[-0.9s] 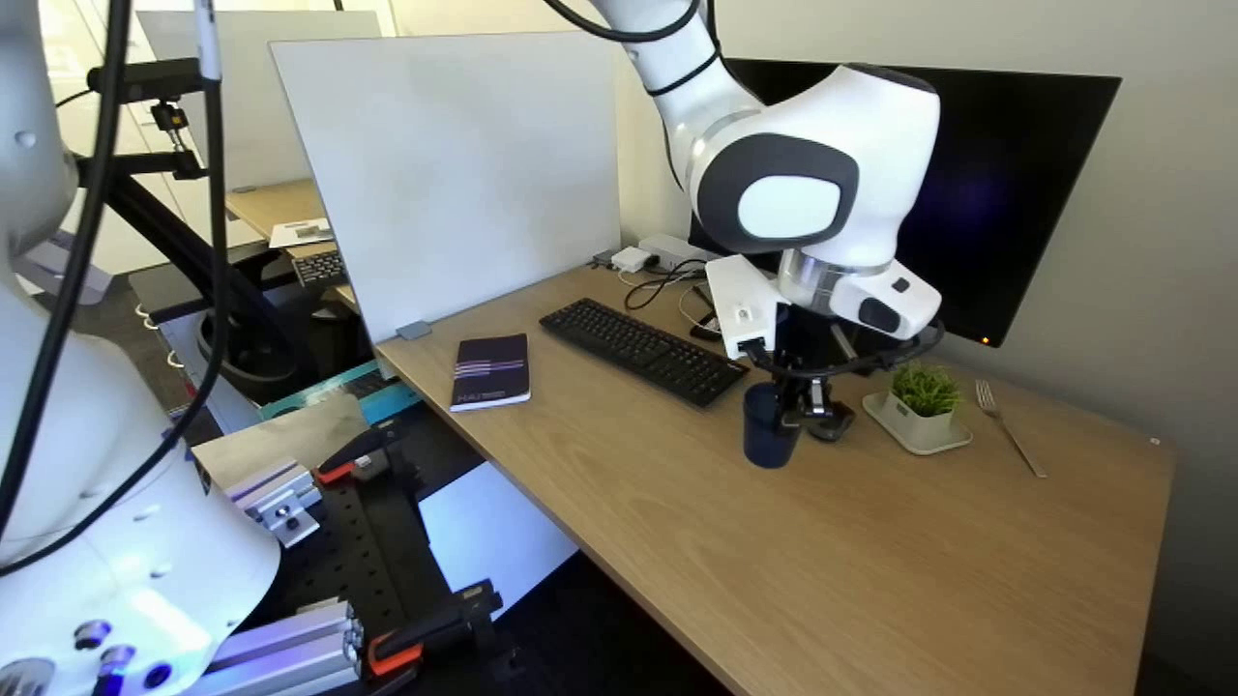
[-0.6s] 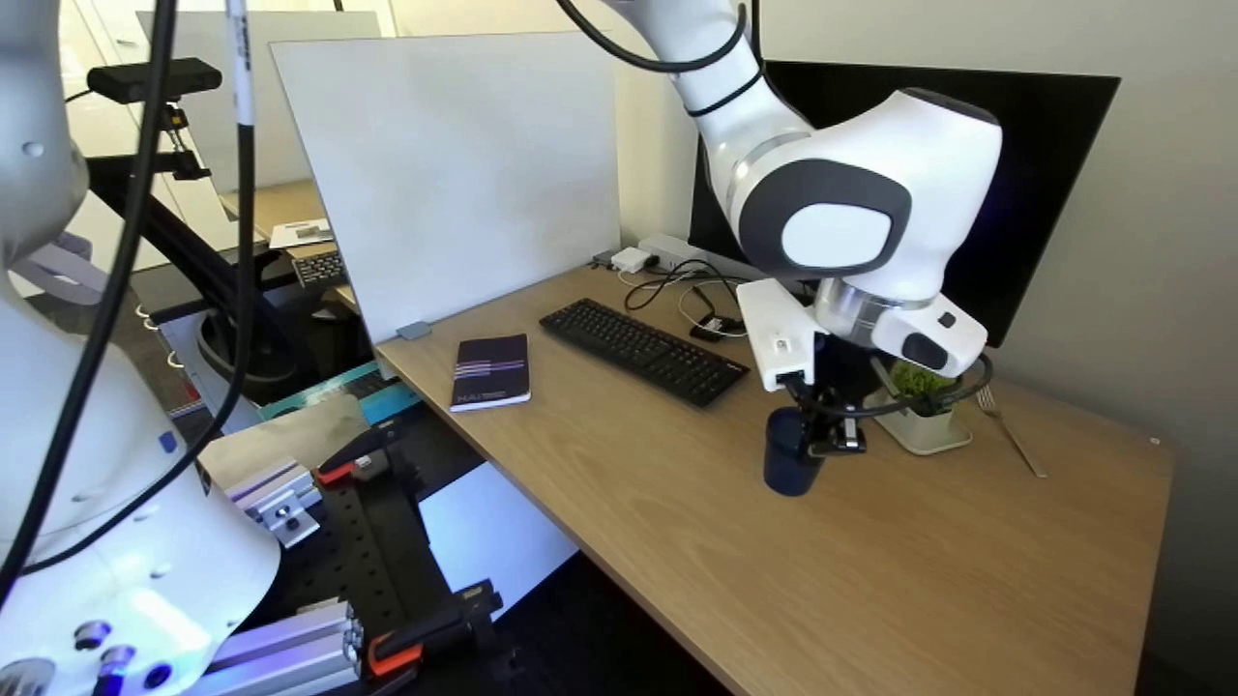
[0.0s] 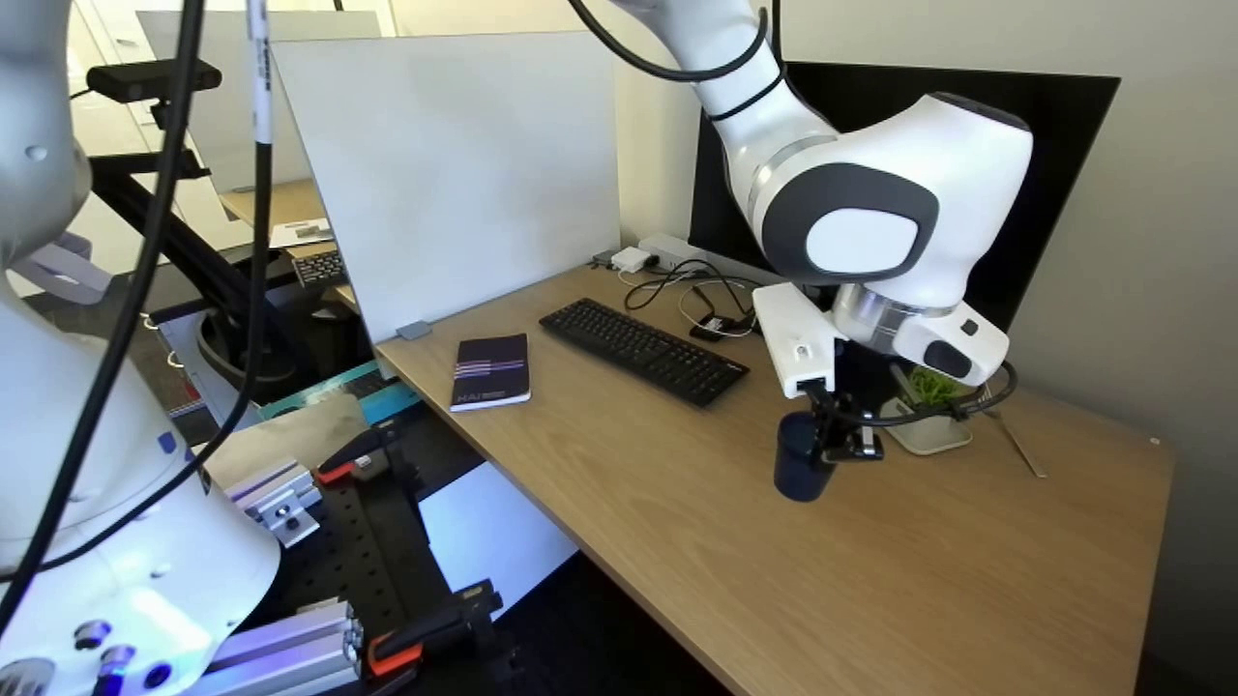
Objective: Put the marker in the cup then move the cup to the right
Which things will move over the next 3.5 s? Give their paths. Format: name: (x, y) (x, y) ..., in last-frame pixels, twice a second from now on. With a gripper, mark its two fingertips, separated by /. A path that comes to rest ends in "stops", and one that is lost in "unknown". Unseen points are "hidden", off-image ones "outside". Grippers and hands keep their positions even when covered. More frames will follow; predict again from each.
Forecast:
dark blue cup: (805, 456) (807, 457) (836, 466) (861, 487) (886, 508) (902, 527) (900, 541) (907, 547)
gripper: (821, 472)/(820, 469) (821, 472)/(820, 469) (854, 482)/(852, 479) (918, 519)/(914, 516) (941, 526)/(937, 523) (942, 542)/(937, 539) (939, 552)/(934, 550) (951, 557)/(946, 554)

